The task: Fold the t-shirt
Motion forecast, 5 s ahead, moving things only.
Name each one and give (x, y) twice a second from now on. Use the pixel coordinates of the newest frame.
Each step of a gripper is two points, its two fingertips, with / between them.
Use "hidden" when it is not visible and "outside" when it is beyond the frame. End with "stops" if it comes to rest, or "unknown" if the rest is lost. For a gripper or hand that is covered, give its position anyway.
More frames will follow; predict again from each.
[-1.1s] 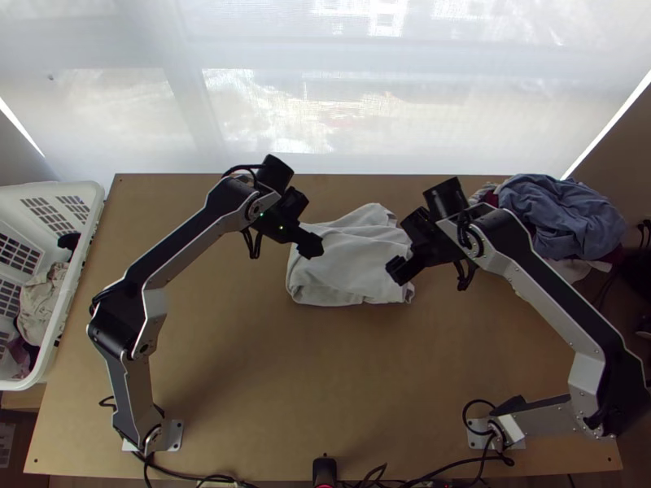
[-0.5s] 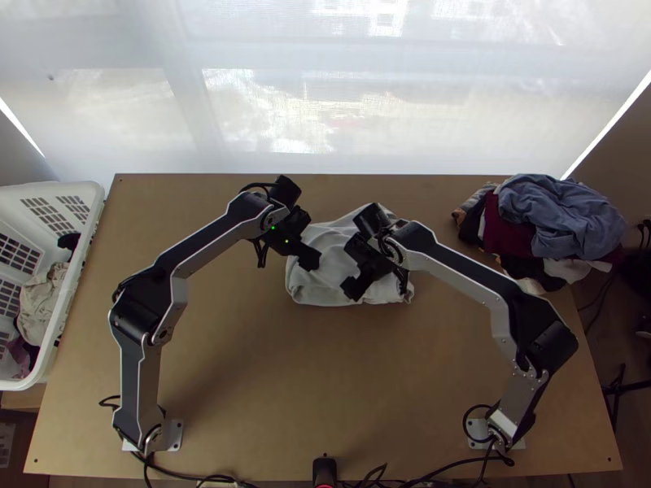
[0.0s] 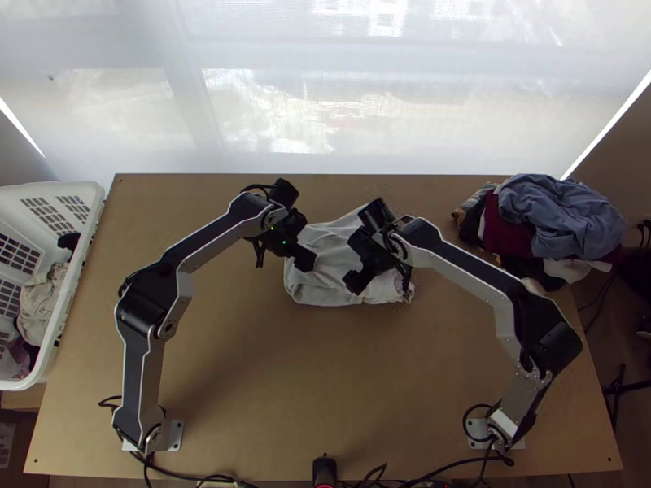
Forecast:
white t-shirt: (349, 259) (349, 259) (349, 259) (349, 259) (350, 255) (360, 245) (380, 218) (474, 150) (598, 131) (638, 171) (580, 201)
robot's left gripper: (289, 256)/(312, 271) (264, 230)/(291, 245) (209, 236)/(240, 247) (197, 242)/(228, 251) (195, 243)/(226, 252) (192, 245)/(223, 254) (191, 242)/(223, 251) (188, 247)/(220, 255) (185, 256)/(216, 264) (182, 260)/(213, 268) (163, 265)/(196, 271)
robot's right gripper: (344, 285)/(365, 262) (344, 297)/(361, 265) (338, 314)/(348, 278) (337, 314)/(346, 280) (340, 289)/(347, 267) (355, 260)/(357, 256) (373, 206)/(377, 202) (475, 118)/(482, 116) outside outside (580, 179)/(586, 179)

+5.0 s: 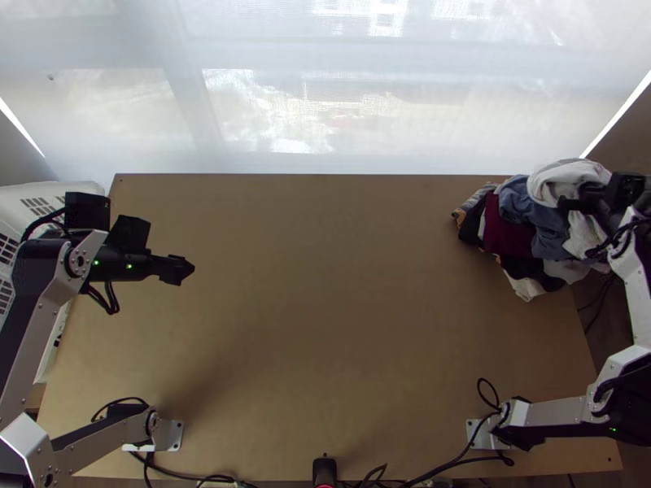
white t-shirt: (580, 201) (563, 206) stops
robot's left gripper: (163, 265)/(196, 271) (158, 268)/(190, 274) (161, 270)/(192, 276) (162, 274)/(194, 279) (162, 280)/(194, 285) (153, 293)/(186, 298) (150, 295)/(184, 300) (147, 286)/(181, 291) (135, 284)/(172, 291) (116, 312)/(158, 316) (93, 305)/(139, 304)
robot's right gripper: (580, 179)/(586, 179) (526, 206)/(531, 206) (525, 205)/(561, 206) (527, 176)/(570, 177) (532, 168)/(572, 172) (509, 213)/(543, 217) (513, 211)/(548, 216) (531, 161)/(572, 164) (497, 163)/(544, 160) (475, 267)/(523, 261) (469, 296)/(508, 297)

